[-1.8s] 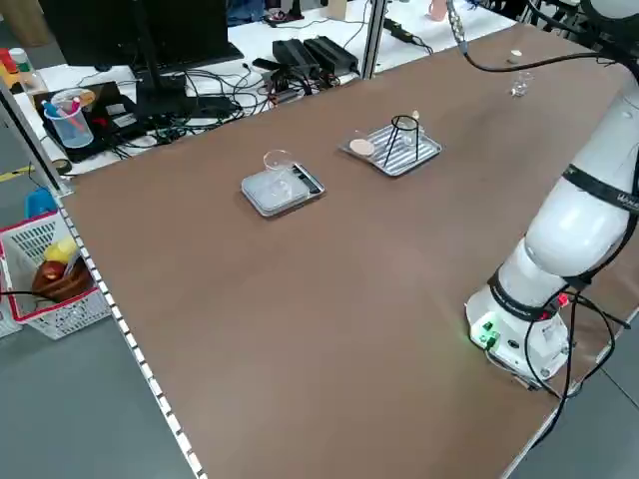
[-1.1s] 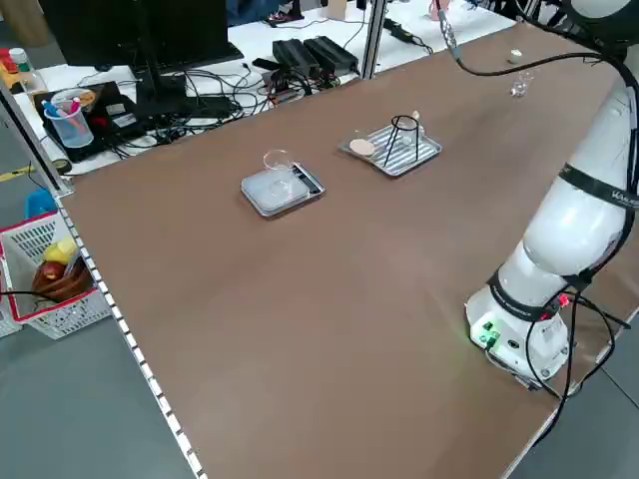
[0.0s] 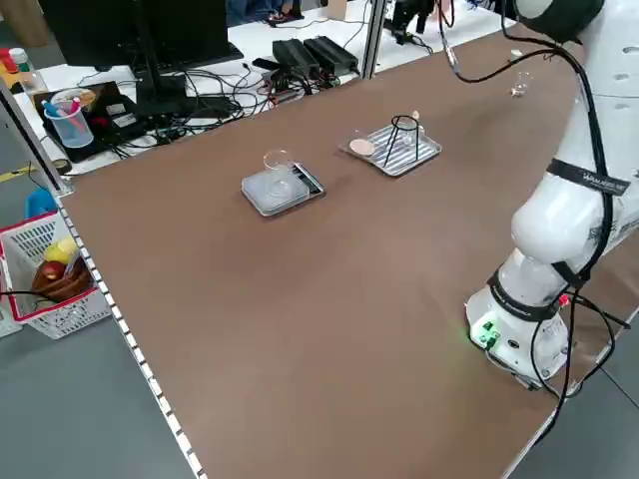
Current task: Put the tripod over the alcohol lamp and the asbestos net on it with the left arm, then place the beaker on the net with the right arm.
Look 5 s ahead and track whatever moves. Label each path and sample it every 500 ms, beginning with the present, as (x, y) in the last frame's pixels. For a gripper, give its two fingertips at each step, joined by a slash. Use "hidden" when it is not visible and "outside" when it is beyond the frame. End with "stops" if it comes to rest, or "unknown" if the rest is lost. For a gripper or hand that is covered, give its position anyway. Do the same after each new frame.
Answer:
left gripper: (398, 41)/(420, 33) (404, 65)/(423, 56) (410, 89)/(426, 80) (413, 107)/(427, 97) (413, 116)/(426, 107) (412, 119)/(424, 111) (411, 122)/(422, 115) (410, 126)/(419, 119) stops

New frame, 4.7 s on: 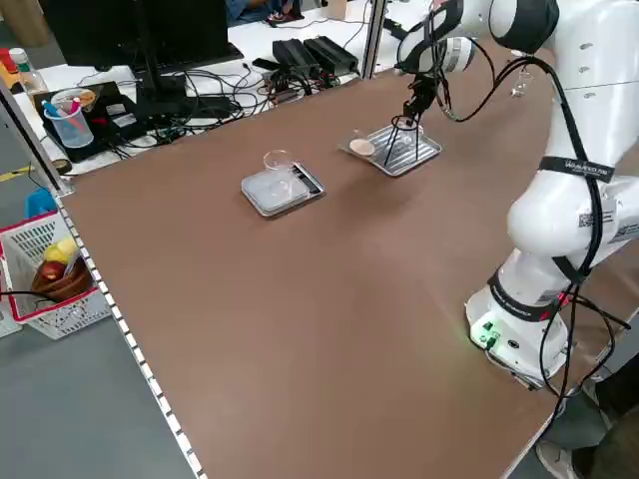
glass alcohol lamp: (409, 130) (409, 130) (409, 130) (413, 125) (427, 118) (452, 121) (476, 124) (491, 126) stops
left gripper: (408, 125)/(416, 121) (409, 124)/(415, 120) (409, 122)/(414, 120) (412, 116)/(416, 113) (425, 108)/(429, 105) (450, 111)/(454, 108) (475, 115)/(479, 112) (490, 116)/(494, 113) (488, 115)/(495, 112) (487, 114)/(496, 111) (468, 105)/(478, 102)

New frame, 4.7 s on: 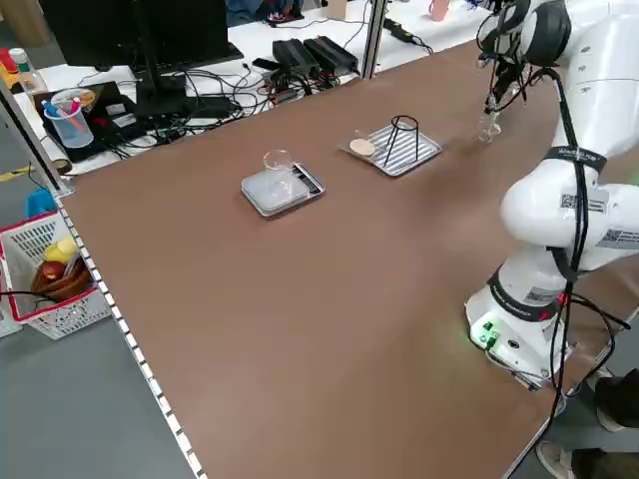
left gripper: (486, 114)/(496, 111) (456, 100)/(465, 96) (425, 86)/(434, 81) (411, 100)/(422, 94) (401, 121)/(414, 114) (401, 125)/(414, 119) (401, 130)/(413, 124) (400, 134)/(412, 128) stops

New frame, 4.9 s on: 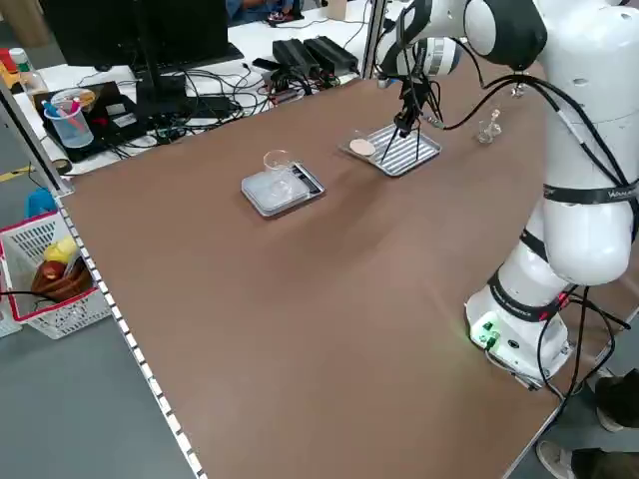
black metal tripod: (402, 138) (413, 125) (423, 113) (437, 103) (466, 102) (495, 101) (499, 107) (498, 113) (496, 118) (495, 121) (495, 125)
left gripper: (402, 137)/(406, 134) (412, 124)/(416, 121) (422, 111)/(426, 108) (435, 100)/(439, 98) (465, 99)/(469, 96) (495, 97)/(499, 95) (499, 103)/(503, 101) (498, 108)/(502, 106) (495, 113)/(499, 111) (494, 116)/(498, 114) (494, 119)/(498, 116)

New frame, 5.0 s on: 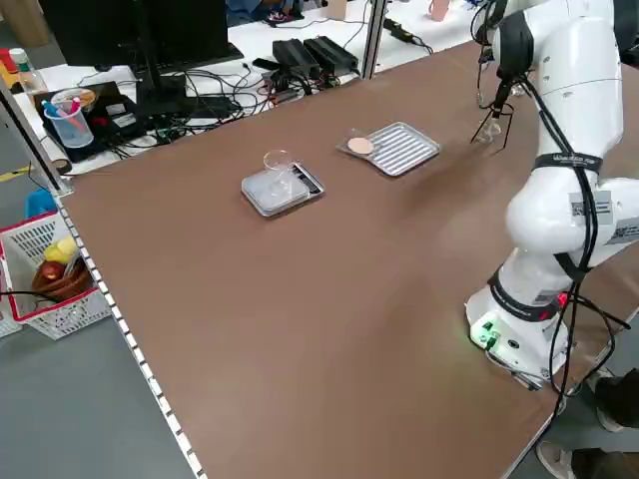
left gripper: (494, 119)/(498, 116) (493, 114)/(499, 113) (490, 105)/(498, 104) (481, 77)/(488, 72) (436, 81)/(447, 75) (391, 85)/(405, 78) (358, 95)/(380, 85) (345, 112)/(380, 99) (337, 124)/(379, 108) (337, 129)/(377, 111) (343, 134)/(375, 113)
right gripper: outside outside outside outside outside outside outside outside (536, 24)/(552, 33) (535, 30)/(553, 39) (535, 38)/(553, 49)

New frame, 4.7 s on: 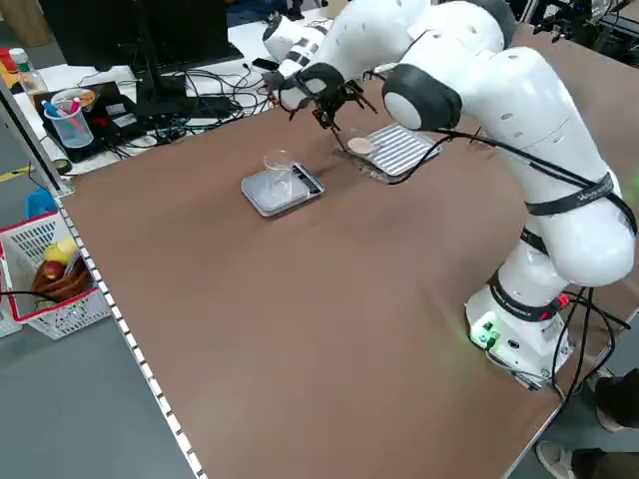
left gripper: (337, 131)/(376, 112) (347, 137)/(374, 114) (356, 143)/(372, 117) (360, 146)/(372, 120) (362, 147)/(374, 124) (364, 148)/(376, 128) (363, 148)/(374, 132) (362, 147)/(371, 135) (362, 142)/(370, 134) (367, 134)/(373, 127) (371, 126)/(376, 121)
right gripper: (534, 32)/(553, 42) (535, 42)/(554, 53) (537, 53)/(554, 64) (534, 59)/(551, 71) (530, 64)/(546, 76) (525, 68)/(541, 80) (521, 69)/(537, 81) (518, 68)/(533, 80) stops

